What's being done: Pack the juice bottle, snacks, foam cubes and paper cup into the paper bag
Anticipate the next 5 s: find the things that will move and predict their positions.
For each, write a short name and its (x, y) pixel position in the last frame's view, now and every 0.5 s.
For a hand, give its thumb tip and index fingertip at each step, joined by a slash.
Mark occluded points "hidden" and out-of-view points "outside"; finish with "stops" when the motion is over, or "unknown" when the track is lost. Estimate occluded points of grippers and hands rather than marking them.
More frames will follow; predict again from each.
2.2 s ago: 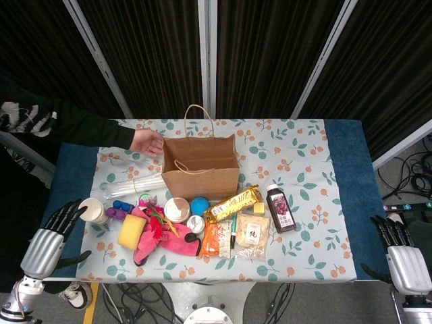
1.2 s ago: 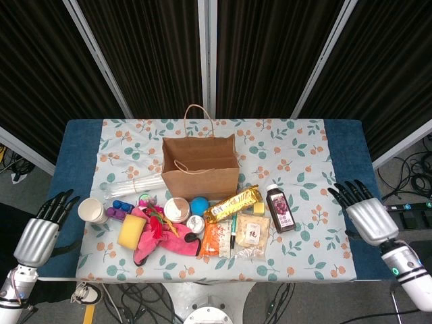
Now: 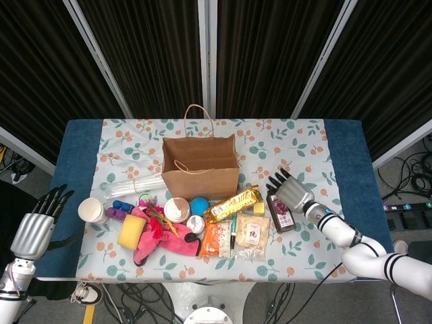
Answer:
dark juice bottle: (280, 209) (281, 209) (292, 217) (292, 216) (292, 216) (292, 216) (292, 216) (292, 216) (293, 210) (285, 181) (262, 151)
right robot hand: (280, 205)/(267, 186) (283, 207)/(269, 190) (302, 209)/(293, 186) (303, 214)/(290, 192) (299, 220)/(282, 199) (297, 225)/(278, 206) (295, 225)/(277, 208) (295, 224)/(279, 209) (298, 219)/(283, 199) (292, 193)/(277, 167) (268, 165)/(252, 136)

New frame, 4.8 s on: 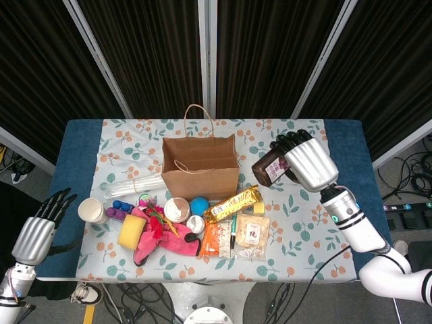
dark juice bottle: (279, 161) (236, 136) (223, 138) (208, 137) (200, 144) (208, 149) (205, 155) hidden hidden hidden hidden
left robot hand: (79, 240)/(76, 195) (73, 237)/(65, 192) (68, 235)/(59, 189) (63, 232)/(52, 186) (60, 232)/(47, 186) (60, 231)/(47, 185) (59, 230)/(46, 184) stops
right robot hand: (287, 174)/(271, 145) (240, 151)/(224, 123) (221, 151)/(205, 130) (205, 148)/(186, 132) (194, 157)/(173, 140) (197, 162)/(181, 145) (195, 165)/(181, 148) (193, 164)/(179, 143) (187, 164)/(171, 140) (182, 161)/(166, 133) (169, 160)/(153, 119)

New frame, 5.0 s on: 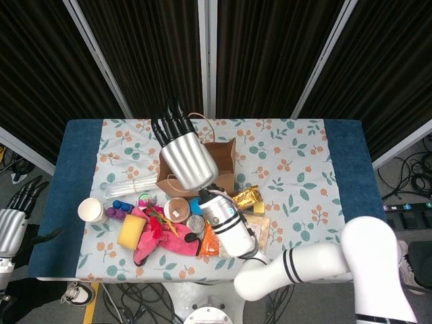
gold snack packet: (233, 205) (233, 205) (233, 205) (233, 205) (232, 205) (233, 206) (240, 201) (250, 185) (233, 161) (204, 150) (195, 153)
left robot hand: (62, 229)/(49, 182) (69, 229)/(59, 184) (67, 232)/(58, 185) (67, 231)/(60, 185) (68, 230)/(60, 184) (68, 230)/(59, 184) (69, 231)/(61, 186) (71, 232)/(64, 187) (71, 231)/(64, 185) (68, 230)/(60, 183) (67, 229)/(57, 182)
right robot hand: (169, 160)/(153, 119) (283, 193)/(273, 159) (283, 221)/(269, 192) (270, 212)/(256, 181) (259, 211)/(245, 181) (253, 214)/(240, 188) (260, 209)/(251, 187) (274, 196)/(266, 170) (261, 172)/(248, 143) (227, 160)/(210, 130) (212, 160)/(195, 129)

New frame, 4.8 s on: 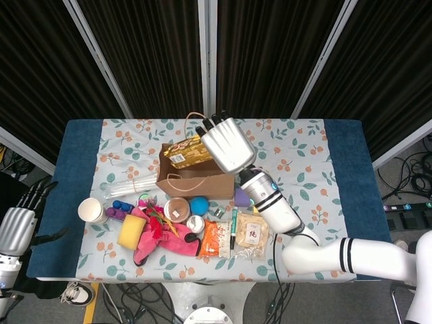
gold snack packet: (196, 150) (193, 158) (192, 162) stops
clear bag of beige snacks: (252, 236) (252, 236) (252, 236) (252, 236) (252, 236) (252, 236) (251, 236) (252, 238) (252, 237) (244, 202) (216, 138)
right robot hand: (213, 160)/(197, 130) (210, 160)/(193, 128) (223, 167)/(205, 133) (257, 203)/(240, 169) (276, 251)/(259, 214) (267, 259)/(248, 221) (262, 254)/(241, 218) (259, 248)/(244, 223) (259, 244)/(247, 222) (257, 213)/(245, 186) (231, 151)/(222, 117)

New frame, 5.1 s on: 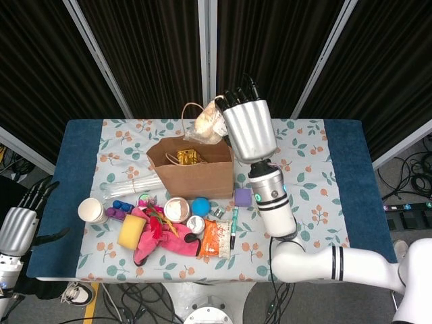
clear bag of beige snacks: (210, 124) (193, 143) (198, 160) hidden hidden hidden hidden hidden hidden hidden hidden
purple foam cube: (242, 197) hidden hidden hidden (242, 197) (242, 197) (242, 197) (243, 197) (244, 192) (242, 148) (219, 140)
right robot hand: (225, 138)/(217, 101) (205, 149)/(194, 117) (205, 153)/(188, 113) (208, 157)/(193, 111) (271, 202)/(266, 162) (260, 206)/(258, 171) (249, 209)/(247, 176) (244, 207)/(242, 181) (243, 200)/(242, 180) (242, 161)/(242, 135) (217, 152)/(215, 127)

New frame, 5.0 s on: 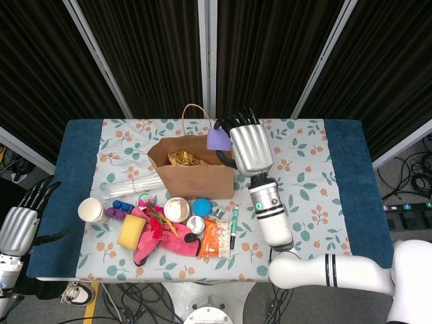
purple foam cube: (219, 140) (214, 154) (212, 163) stops
yellow foam cube: hidden hidden (264, 205) (264, 205) (264, 205) (263, 205) (263, 200) (253, 164) (222, 142) (209, 152) (210, 159)
left robot hand: (69, 229)/(61, 182) (70, 229)/(62, 182) (72, 229)/(65, 183) (74, 229)/(66, 182) (71, 229)/(63, 183) (70, 229)/(61, 183) (70, 229)/(61, 182) (77, 230)/(68, 183) (78, 230)/(70, 183) (76, 230)/(69, 182) (75, 231)/(68, 184)
right robot hand: (217, 152)/(215, 127) (233, 160)/(235, 121) (258, 180)/(256, 139) (275, 214)/(262, 187) (267, 216)/(253, 191) (265, 215)/(252, 192) (263, 208)/(254, 189) (251, 173)/(246, 155) (220, 152)/(216, 133) (211, 158)/(200, 119) (255, 183)/(244, 133)

